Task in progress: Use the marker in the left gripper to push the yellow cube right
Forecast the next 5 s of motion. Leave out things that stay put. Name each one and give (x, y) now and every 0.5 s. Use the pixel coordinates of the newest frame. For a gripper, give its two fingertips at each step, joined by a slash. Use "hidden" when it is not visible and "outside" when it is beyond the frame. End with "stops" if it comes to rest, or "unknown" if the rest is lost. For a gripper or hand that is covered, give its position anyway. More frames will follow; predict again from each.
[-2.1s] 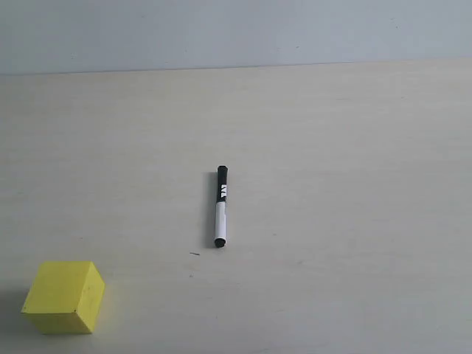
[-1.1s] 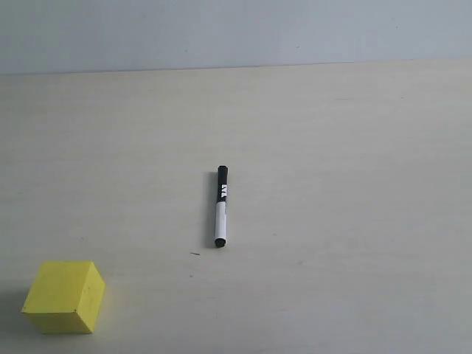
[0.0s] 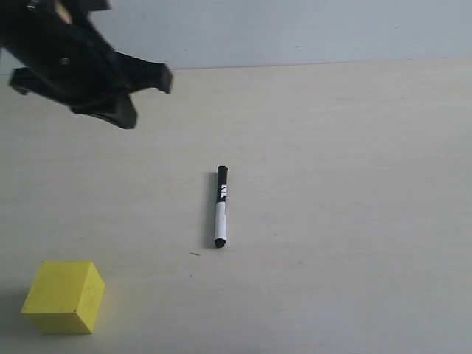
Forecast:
black and white marker: (221, 206) (221, 206) (221, 206) (221, 206) (226, 205) (175, 143) (81, 155) (18, 228) (6, 288) (8, 301) (13, 301)
yellow cube: (64, 297) (64, 297) (64, 297) (64, 297) (64, 297) (64, 297) (64, 297) (64, 297) (64, 297) (64, 297) (75, 296)
robot's left gripper: (127, 122)/(128, 122) (210, 163)/(228, 165) (206, 200)/(247, 201) (207, 224)/(247, 225) (220, 224)/(234, 225) (172, 126)/(184, 135) (11, 132)/(14, 152) outside outside outside outside

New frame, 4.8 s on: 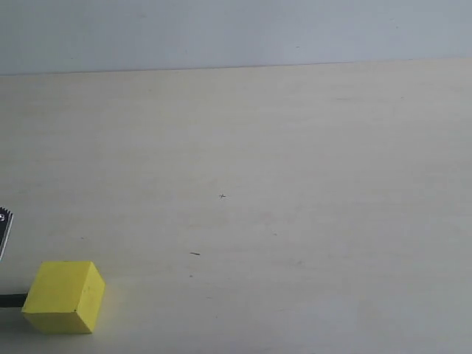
black and white marker: (10, 301) (16, 301) (31, 296) (47, 291) (58, 293) (57, 295) (55, 308) (90, 277) (62, 273) (66, 267) (62, 274)
yellow cube: (64, 297) (87, 295) (115, 292) (137, 291) (148, 291) (155, 291) (155, 291) (178, 282) stops
robot's left gripper: outside outside outside outside (18, 289)/(10, 307) (21, 292)/(17, 310) (11, 311)/(10, 329) (57, 280)/(55, 298) (30, 265)/(24, 282) (33, 265)/(27, 282) (35, 273)/(29, 289)

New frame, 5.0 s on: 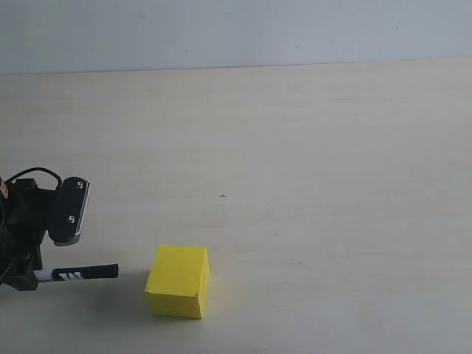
black and white marker: (62, 274) (89, 277) (85, 290) (140, 283) (135, 284) (142, 281) (146, 289) (167, 290) (153, 286) (170, 281) (194, 278)
yellow cube: (178, 282) (178, 282) (201, 284) (233, 285) (244, 286) (246, 286) (246, 286) (262, 286) (266, 285) (288, 289) (312, 292)
robot's left gripper: (35, 273)/(29, 289) (60, 272)/(53, 288) (64, 283)/(56, 299) (106, 277)/(99, 294) (96, 282)/(92, 299) (119, 277)/(116, 295) (110, 295)/(108, 313) (151, 292)/(150, 310) (121, 284)/(118, 302) (132, 281)/(128, 298) (155, 276)/(151, 292)

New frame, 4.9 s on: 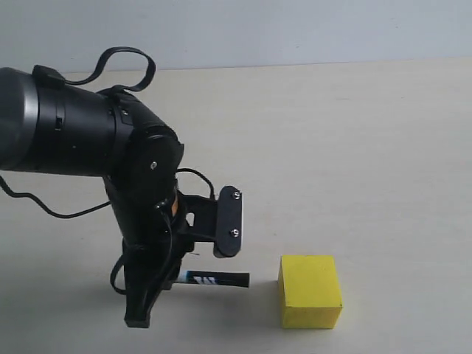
black and white marker: (192, 277) (201, 280) (209, 283) (216, 284) (229, 289) (258, 289) (259, 285) (251, 283) (290, 287) (260, 290) (299, 278)
yellow cube: (310, 292) (322, 292) (334, 292) (344, 292) (344, 292) (363, 292) (375, 292) (378, 292) (394, 293) (397, 293) (398, 293)
robot's left gripper: (168, 273)/(164, 290) (181, 288)/(177, 305) (208, 286)/(205, 303) (188, 280)/(185, 297) (192, 281)/(190, 298) (255, 277)/(253, 295) (211, 281)/(210, 297) (225, 278)/(224, 294) (278, 279)/(277, 296) (230, 284)/(228, 301) (276, 268)/(276, 285)

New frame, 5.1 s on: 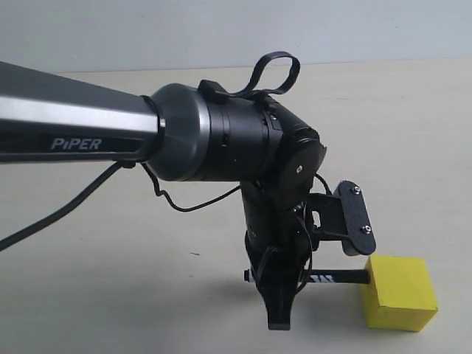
black and white marker: (308, 276) (282, 277) (322, 295) (281, 223) (240, 150) (259, 178) (293, 231) (312, 265) (326, 247) (324, 257) (330, 267)
yellow cube: (398, 294) (408, 296) (412, 296) (416, 296) (420, 296) (420, 296) (420, 296) (420, 296) (422, 296) stops
robot's left gripper: (281, 273)/(281, 290) (258, 274)/(258, 290) (293, 289)/(292, 307) (288, 284)/(287, 302) (216, 146)/(226, 158) (242, 259)/(241, 278) (282, 253)/(281, 271) (286, 259)/(285, 276) (307, 255)/(307, 272) (281, 257)/(281, 274) (307, 261)/(307, 279)

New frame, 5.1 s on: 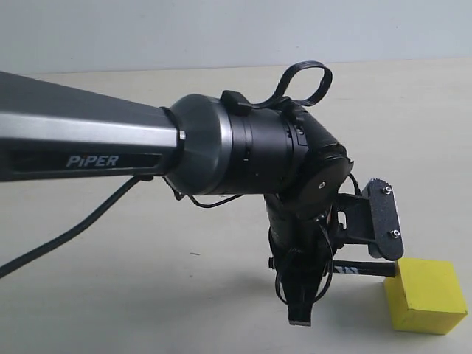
black and white marker: (333, 266) (267, 154) (226, 181) (219, 201) (224, 210) (222, 217) stops
robot's left gripper: (306, 261)/(306, 278) (240, 167)/(249, 181) (233, 199)/(249, 202) (215, 229)/(230, 228) (227, 228)/(241, 226) (219, 239)/(233, 237) (219, 241)/(236, 239) (217, 239)/(243, 236) (213, 220)/(240, 216) (191, 155)/(192, 155) (138, 108)/(138, 108)

